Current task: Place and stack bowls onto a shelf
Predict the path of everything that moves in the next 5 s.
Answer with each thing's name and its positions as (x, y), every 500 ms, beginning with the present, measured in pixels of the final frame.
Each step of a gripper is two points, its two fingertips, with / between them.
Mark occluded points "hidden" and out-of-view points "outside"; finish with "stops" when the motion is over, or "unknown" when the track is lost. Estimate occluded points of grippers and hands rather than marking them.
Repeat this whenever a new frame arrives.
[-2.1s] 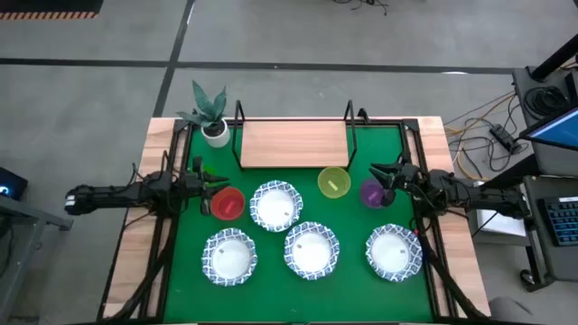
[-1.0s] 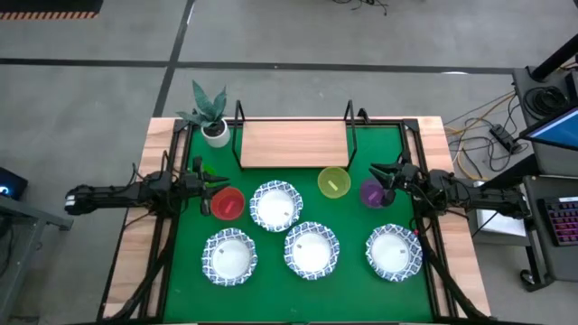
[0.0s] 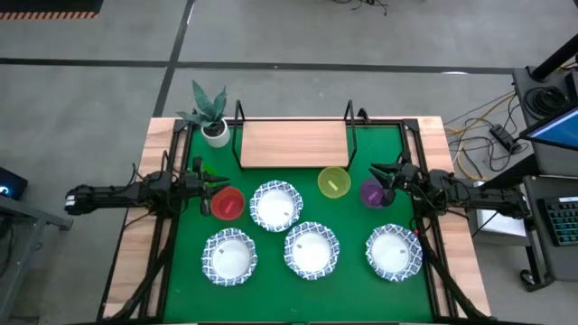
yellow plastic bowl: (334, 182) (334, 182) (334, 182) (334, 182) (334, 182) (334, 182) (334, 182) (334, 182) (333, 181) (303, 153) (268, 133)
robot's left gripper: (230, 180)/(230, 183) (230, 180)/(230, 183) (214, 165)/(214, 168) (215, 166)/(214, 169) (216, 166)/(216, 169) (217, 176)/(216, 178) (203, 174)/(201, 177) (192, 167)/(191, 171) (191, 165)/(191, 169) (192, 161)/(191, 165) (192, 161)/(191, 164)
robot's right gripper: (365, 172)/(367, 168) (365, 172)/(367, 169) (364, 179)/(364, 175) (349, 168)/(350, 165) (335, 185)/(336, 181) (336, 194)/(337, 191) (328, 192)/(329, 187) (325, 197)/(327, 189) (326, 194)/(326, 194) (296, 171)/(296, 171) (262, 147)/(262, 147)

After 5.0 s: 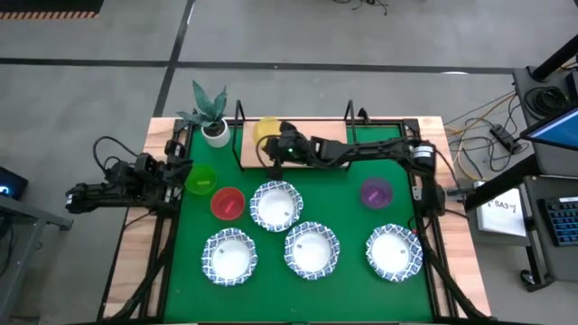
blue and white patterned bowl: (275, 206) (275, 206) (275, 206) (275, 206) (275, 206) (275, 206) (275, 206) (275, 207) (274, 209) (280, 191) (303, 155)
robot's right gripper: (262, 147)/(262, 147) (255, 149)/(255, 149) (255, 151)/(257, 145) (263, 166)/(266, 158) (270, 206)/(272, 197) (271, 226)/(272, 217) (270, 231)/(272, 222) (270, 233)/(271, 227) (271, 229)/(271, 229) (277, 209)/(277, 209) (299, 165)/(299, 165)

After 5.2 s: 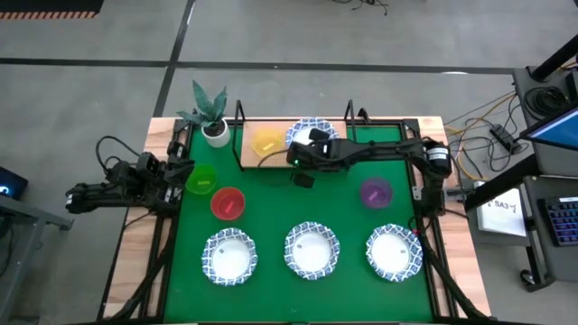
purple plastic bowl: (376, 192) (376, 192) (376, 192) (376, 192) (376, 192) (376, 192) (374, 193) (374, 194) (370, 195) (344, 191) (299, 170)
robot's right gripper: (303, 156)/(303, 156) (308, 150)/(308, 150) (304, 153)/(307, 149) (302, 163)/(306, 157) (339, 197)/(343, 192) (363, 196)/(369, 192) (359, 197)/(365, 193) (353, 199)/(359, 195) (355, 201)/(356, 200) (337, 203)/(337, 203) (289, 193)/(289, 193)

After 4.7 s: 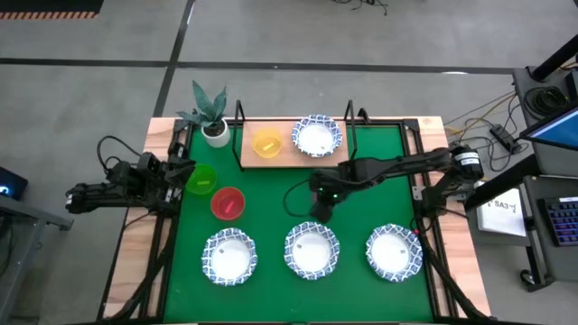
purple plastic bowl: (328, 189) (279, 157) (273, 141) (270, 132) (271, 133) (273, 134) (273, 138) stops
robot's right gripper: (319, 203)/(319, 203) (278, 172)/(278, 172) (268, 145)/(268, 145) (265, 143)/(265, 143) (265, 145)/(265, 144) (267, 143)/(267, 143) (265, 145)/(269, 138) (277, 175)/(279, 169) (306, 215)/(306, 209) (308, 222)/(309, 214) (309, 228)/(310, 219)

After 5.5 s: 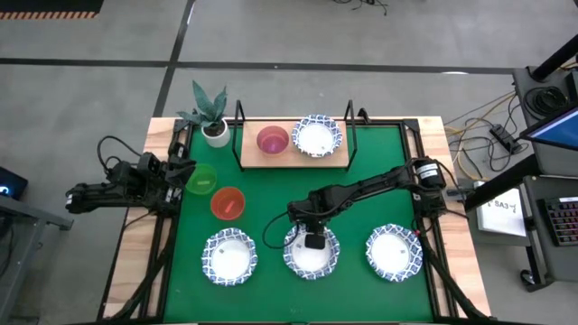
blue and white patterned bowl: (312, 250) (312, 209) (312, 168) (312, 133) (313, 128) (315, 135) stops
robot's left gripper: (195, 162)/(194, 166) (195, 162)/(194, 166) (195, 162)/(194, 166) (195, 162)/(194, 166) (195, 162)/(194, 165) (195, 162)/(194, 165) (199, 164)/(198, 167) (213, 166)/(212, 169) (241, 173)/(240, 176) (251, 204)/(253, 206) (239, 209)/(243, 213)
robot's right gripper: (310, 229)/(310, 225) (303, 214)/(303, 213) (300, 146)/(300, 146) (322, 114)/(322, 114) (323, 111)/(323, 109) (324, 109)/(328, 103) (310, 145)/(312, 138) (309, 193)/(309, 185) (329, 196)/(327, 187) (342, 193)/(341, 185) (342, 196)/(341, 187)

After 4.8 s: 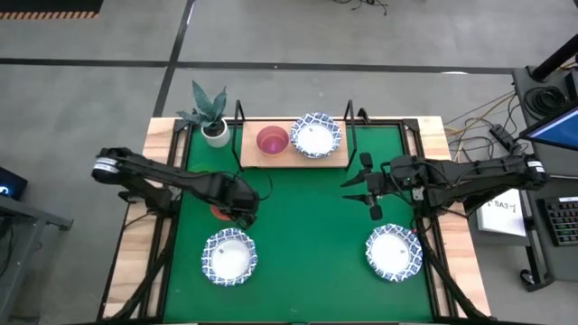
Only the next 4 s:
red plastic bowl: (228, 204) (228, 204) (228, 204) (232, 201) (284, 181) (274, 131) (273, 134) stops
robot's left gripper: (237, 211)/(239, 213) (238, 206)/(245, 213) (242, 209)/(245, 212) (245, 216)/(245, 216) (279, 196)/(279, 196) (274, 149)/(274, 149) (274, 149)/(274, 149) (273, 146)/(273, 149) (278, 159)/(278, 166)

